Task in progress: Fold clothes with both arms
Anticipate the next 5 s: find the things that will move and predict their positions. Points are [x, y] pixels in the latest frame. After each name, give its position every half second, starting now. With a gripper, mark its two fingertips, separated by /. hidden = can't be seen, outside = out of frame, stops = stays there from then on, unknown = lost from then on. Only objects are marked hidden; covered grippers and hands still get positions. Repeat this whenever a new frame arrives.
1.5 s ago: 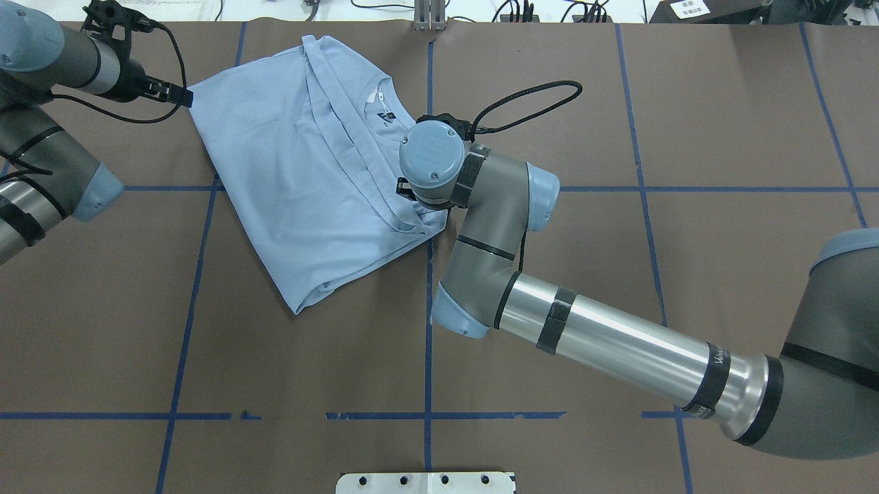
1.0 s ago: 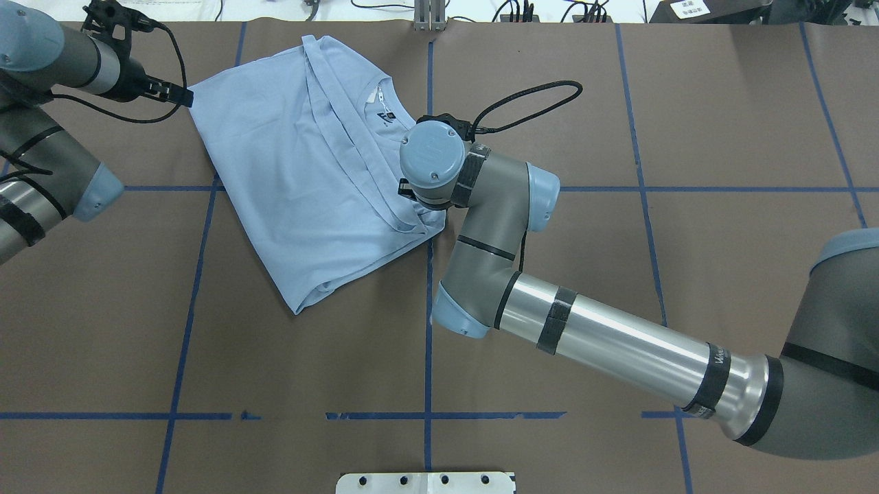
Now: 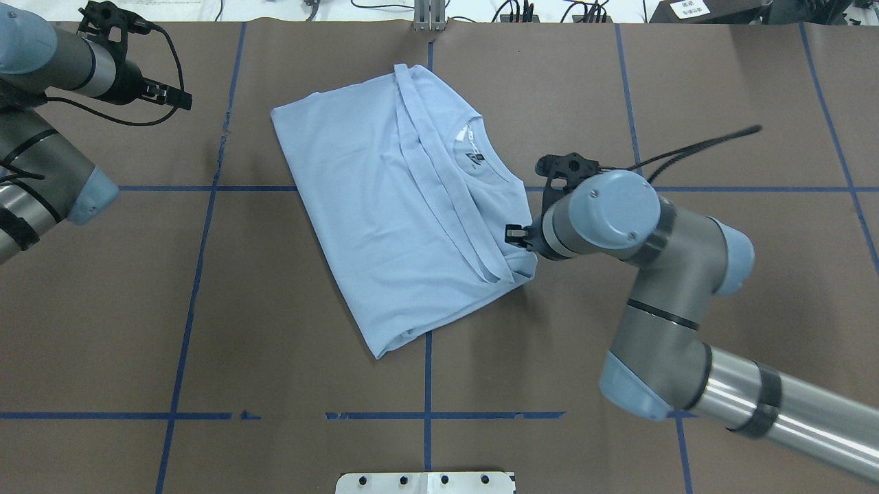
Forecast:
light blue T-shirt: [404, 204] [426, 238] [448, 271] [452, 277] stops
robot's right gripper: [531, 248]/[532, 248] [546, 345]/[546, 345] [536, 389]/[538, 389] [510, 395]/[550, 393] [493, 408]/[533, 396] [493, 412]/[521, 400] [493, 418]/[504, 412] [495, 406]/[495, 406] [511, 402]/[511, 402] [546, 449]/[546, 449] [535, 458]/[551, 458]

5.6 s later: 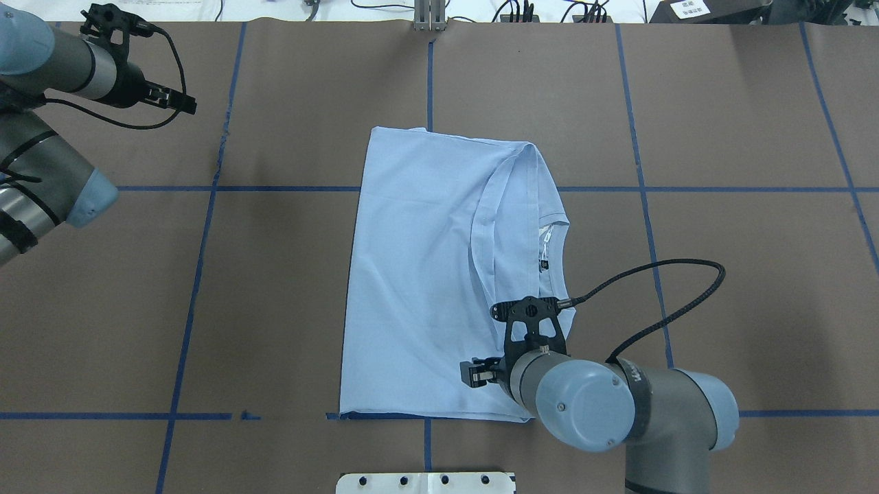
robot's left gripper: [150, 96]/[194, 109] [151, 97]/[195, 110] [152, 97]/[196, 110] [152, 97]/[196, 110] [152, 97]/[196, 110] [152, 97]/[196, 110] [162, 113]/[205, 121] [212, 209]/[254, 206] [277, 313]/[321, 302] [314, 373]/[354, 359] [328, 391]/[364, 379]
robot's right gripper: [478, 364]/[527, 358] [491, 335]/[520, 330] [498, 334]/[514, 331] [508, 330]/[508, 330] [544, 342]/[544, 342] [542, 348]/[555, 348] [506, 316]/[553, 318] [500, 304]/[550, 314] stops

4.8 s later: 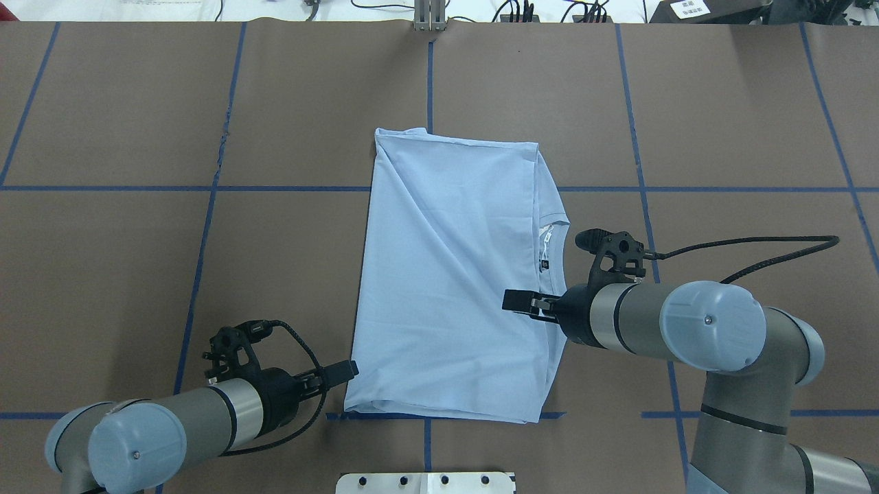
robot's left gripper: [322, 387]/[359, 374] [334, 396]/[370, 385] [343, 396]/[373, 387] [345, 400]/[375, 390] [360, 401]/[375, 397] [370, 399]/[372, 398] stops
robot's right gripper: [506, 303]/[555, 315] [507, 303]/[555, 315] [507, 302]/[556, 314] [507, 302]/[556, 314] [508, 303]/[556, 315] [517, 304]/[564, 320] [520, 339]/[566, 366] [516, 373]/[559, 400] [515, 378]/[553, 403] [510, 375]/[546, 398] [509, 373]/[542, 394]

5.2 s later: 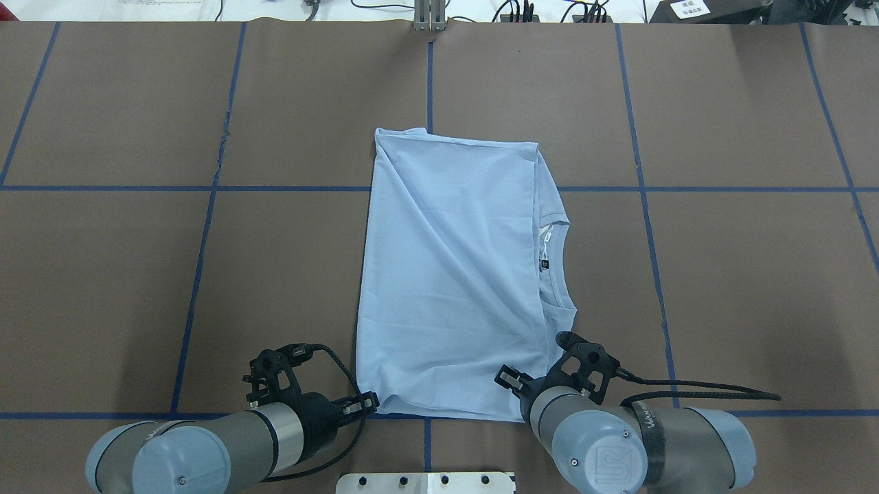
light blue T-shirt: [457, 279] [458, 278] [455, 284] [446, 307] [438, 334] [441, 314] [443, 294] [442, 285] stops
robot's left gripper: [375, 398]/[376, 398] [375, 398]/[376, 398] [375, 403]/[377, 402] [343, 424]/[345, 424] [321, 434]/[323, 434] [328, 352]/[330, 351] [334, 284]/[335, 283] [338, 235]/[340, 235] [338, 218]/[339, 218] [339, 218]/[340, 218] [330, 217]/[352, 215]
robot's right gripper: [510, 374]/[540, 393] [523, 379]/[525, 380] [519, 372]/[521, 373] [522, 365]/[524, 367] [535, 376]/[537, 378] [512, 325]/[515, 326] [512, 270]/[514, 271] [506, 247]/[509, 249] [499, 234]/[501, 235] [497, 231]/[499, 232] [490, 224]/[507, 230]

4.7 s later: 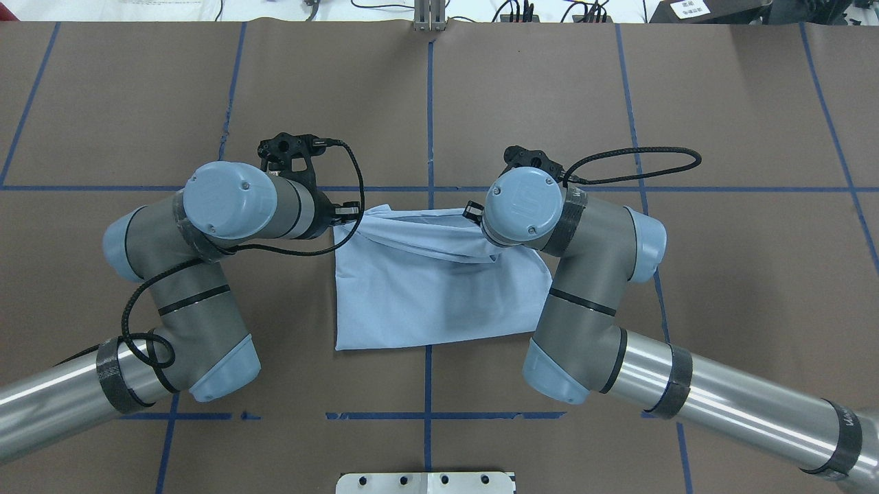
robot's left gripper: [340, 218]/[342, 218] [322, 213]/[354, 212] [307, 205]/[356, 204] [307, 205]/[356, 204] [307, 204]/[356, 203] [308, 204]/[357, 203] [309, 203]/[358, 202] [307, 208]/[356, 207] [330, 214]/[378, 212] [337, 225]/[384, 224] [333, 217]/[379, 215]
robot's right gripper: [497, 230]/[500, 232] [479, 220]/[507, 229] [448, 244]/[499, 251] [445, 271]/[495, 270] [453, 268]/[502, 264] [466, 243]/[514, 239] [483, 184]/[532, 180] [496, 120]/[545, 116] [499, 109]/[549, 105] stops

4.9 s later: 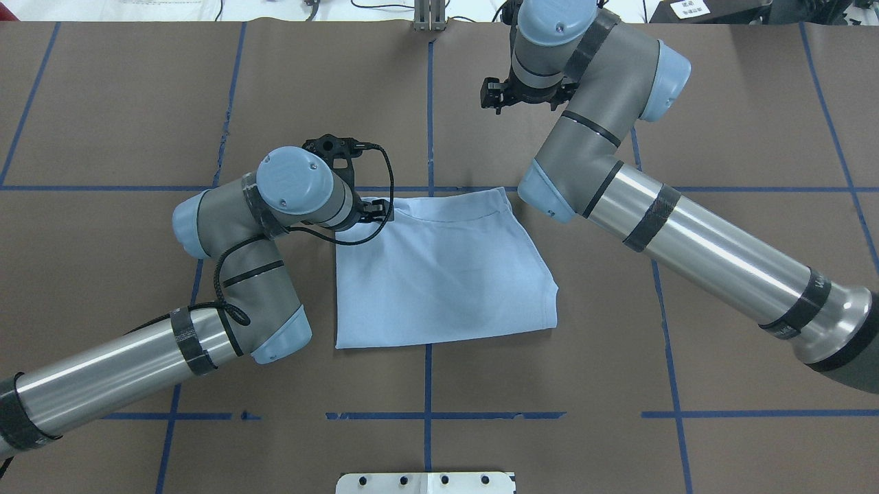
robot's left gripper: [334, 219]/[380, 218] [317, 191]/[363, 188] [302, 161]/[350, 158] [221, 121]/[276, 127] [50, 73]/[112, 94] outside outside outside outside outside outside
robot's right gripper: [500, 110]/[550, 106] [500, 111]/[550, 107] [509, 112]/[559, 110] [587, 88]/[638, 84] [745, 66]/[796, 53] outside outside outside stops

